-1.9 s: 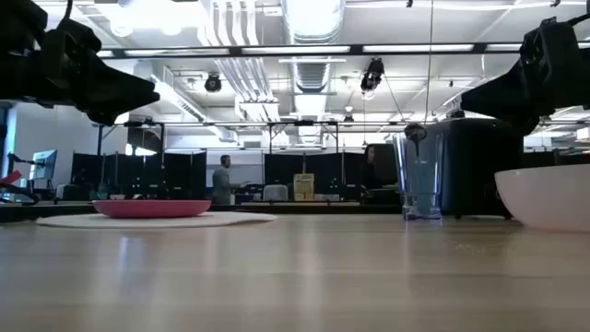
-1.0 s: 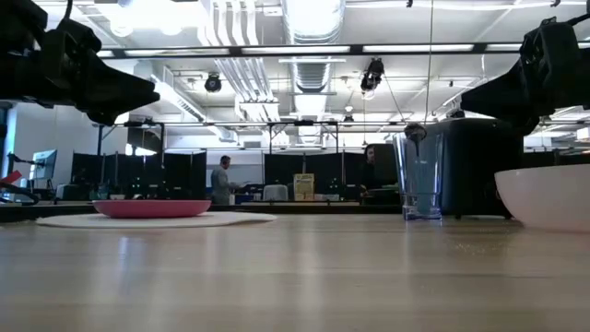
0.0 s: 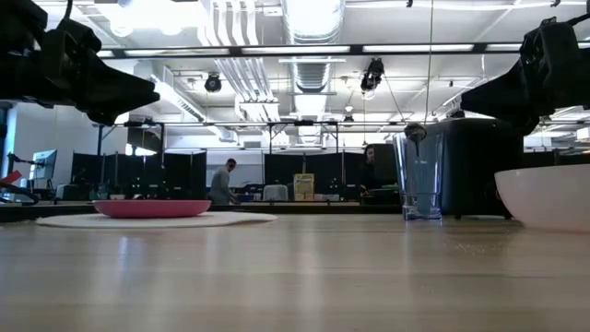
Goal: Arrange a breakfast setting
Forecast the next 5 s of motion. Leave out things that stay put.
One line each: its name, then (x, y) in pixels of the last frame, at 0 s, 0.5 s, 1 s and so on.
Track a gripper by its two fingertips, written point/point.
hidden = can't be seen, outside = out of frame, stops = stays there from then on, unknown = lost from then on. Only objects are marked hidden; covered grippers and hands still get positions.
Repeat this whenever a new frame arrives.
robot's left gripper: (159, 99)/(154, 91) (159, 99)/(154, 91) (159, 99)/(154, 91) (159, 99)/(154, 91) (159, 99)/(154, 91) (159, 98)/(154, 91) (159, 99)/(154, 91) (159, 98)/(154, 91) (159, 95)/(154, 87) (161, 91)/(159, 75) (154, 130)/(161, 119)

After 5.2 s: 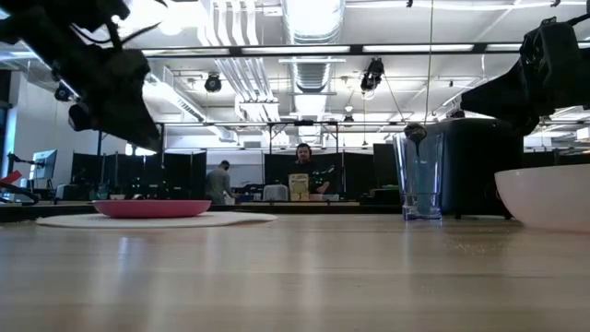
round white woven placemat: (157, 219) (157, 219) (157, 219) (162, 220) (187, 224) (195, 230) (195, 230) (195, 230) (210, 229) (235, 229) (260, 229)
dark pink plate: (152, 208) (152, 208) (152, 208) (157, 209) (182, 211) (196, 212) (196, 212) (196, 212) (206, 212) (222, 212) (239, 212)
robot's left gripper: (149, 147)/(157, 140) (147, 192)/(154, 192) (186, 201)/(195, 204) (201, 220)/(212, 222) (228, 224)/(236, 222) (234, 215)/(237, 210) (164, 201)/(163, 200) (95, 198)/(92, 205) (115, 228)/(119, 232) (202, 205)/(211, 199) (143, 200)/(147, 206)

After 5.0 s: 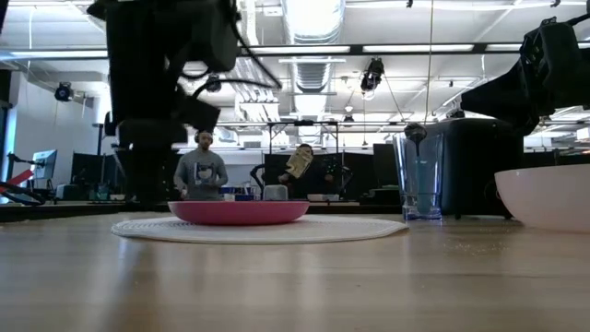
round white woven placemat: (260, 229) (283, 229) (307, 229) (305, 233) (302, 238) (299, 242) (294, 242) stops
dark pink plate: (239, 212) (258, 213) (277, 213) (272, 214) (267, 216) (263, 217) stops
robot's left gripper: (143, 200)/(147, 206) (169, 226)/(178, 228) (200, 219)/(210, 214) (202, 211)/(212, 213) (194, 237)/(203, 240) (143, 228)/(145, 233) (165, 199)/(166, 202) (137, 141)/(130, 146) (128, 106)/(128, 100) (161, 101)/(161, 93) (161, 98)/(165, 93)
robot's right gripper: (463, 116)/(462, 120) (463, 116)/(462, 120) (463, 116)/(462, 120) (463, 116)/(462, 120) (463, 116)/(462, 120) (463, 116)/(462, 120) (463, 116)/(462, 120) (463, 116)/(462, 120) (463, 116)/(462, 119) (459, 99)/(459, 103) (456, 68)/(456, 74)

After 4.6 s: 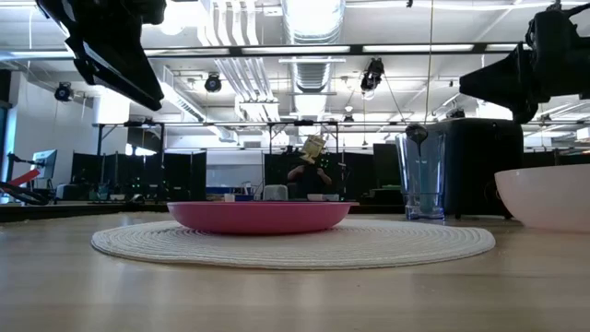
round white woven placemat: (293, 243) (293, 243) (293, 243) (293, 243) (293, 243) (293, 243) (293, 243) (293, 243) (288, 242) (276, 243) (267, 246)
dark pink plate: (261, 217) (261, 217) (261, 217) (261, 217) (261, 217) (261, 217) (261, 217) (259, 217) (252, 216) (230, 213) (201, 214)
robot's left gripper: (159, 106)/(161, 97) (161, 97)/(166, 92) (149, 99)/(154, 95) (141, 112)/(148, 108) (135, 153)/(146, 149) (151, 172)/(161, 169) (161, 183)/(171, 182) (176, 189)/(189, 188) (180, 211)/(192, 213) (185, 204)/(186, 204) (162, 194)/(162, 194)
robot's right gripper: (458, 96)/(459, 100) (455, 55)/(455, 62) (426, 48)/(428, 54) (419, 52)/(426, 60) (414, 65)/(423, 75) (406, 83)/(420, 97) (406, 108)/(421, 120) (406, 110)/(421, 121) (407, 110)/(420, 120) (405, 111)/(418, 121) (409, 114)/(422, 123)

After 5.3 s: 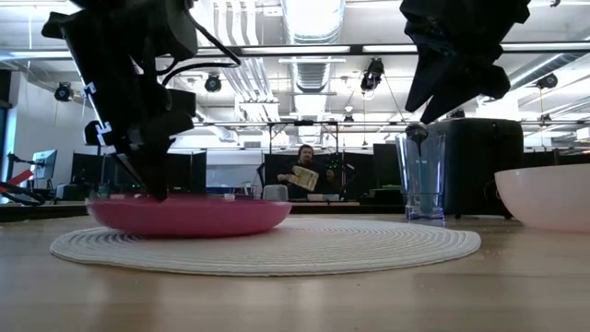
pale pink bowl: (564, 197) (564, 197) (564, 197) (564, 197) (564, 197) (548, 191) (454, 166) (397, 160) (376, 169) (374, 184) (378, 192)
robot's left gripper: (161, 194)/(164, 194) (191, 159)/(199, 158) (213, 129)/(222, 127) (213, 129)/(221, 128) (212, 129)/(220, 128) (213, 129)/(220, 129) (213, 129)/(219, 128) (213, 125)/(218, 124) stops
robot's right gripper: (412, 115)/(425, 125) (446, 110)/(458, 124) (514, 140)/(533, 143) (530, 176)/(545, 173) (545, 193)/(549, 190) (553, 188)/(553, 188) (411, 121)/(411, 121) (396, 171)/(396, 171) (377, 144)/(377, 145) (382, 130)/(381, 139) (372, 76)/(373, 87)

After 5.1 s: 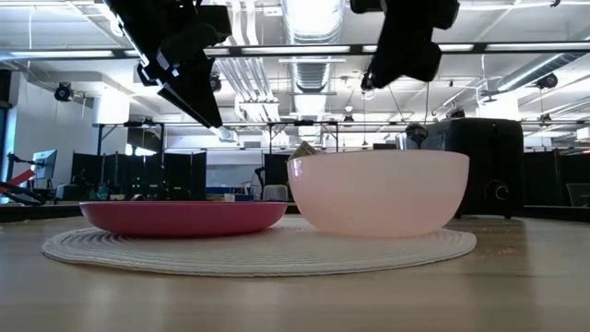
clear drinking glass: (422, 176) (422, 176) (422, 176) (421, 176) (420, 176) (403, 172) (382, 168) (359, 172) (335, 172) (331, 176) (331, 176)
spoon with teal handle: (421, 164) (421, 164) hidden hidden hidden hidden (379, 155) (371, 161) (344, 160) stops
robot's left gripper: (212, 123)/(218, 123) (213, 111)/(219, 110) (212, 104)/(219, 101) (212, 104)/(219, 101) (213, 104)/(218, 102) (211, 105)/(216, 103) (207, 82)/(212, 79) (202, 63)/(206, 58) (198, 64)/(202, 59) stops
robot's right gripper: (379, 85)/(381, 94) (411, 133)/(413, 135) (401, 129)/(407, 130) (402, 127)/(407, 128) (411, 144)/(415, 144) (414, 158)/(414, 158) (372, 143)/(372, 143) (355, 162)/(355, 162) (330, 160)/(330, 160) (331, 164)/(331, 164) (334, 155)/(336, 155)

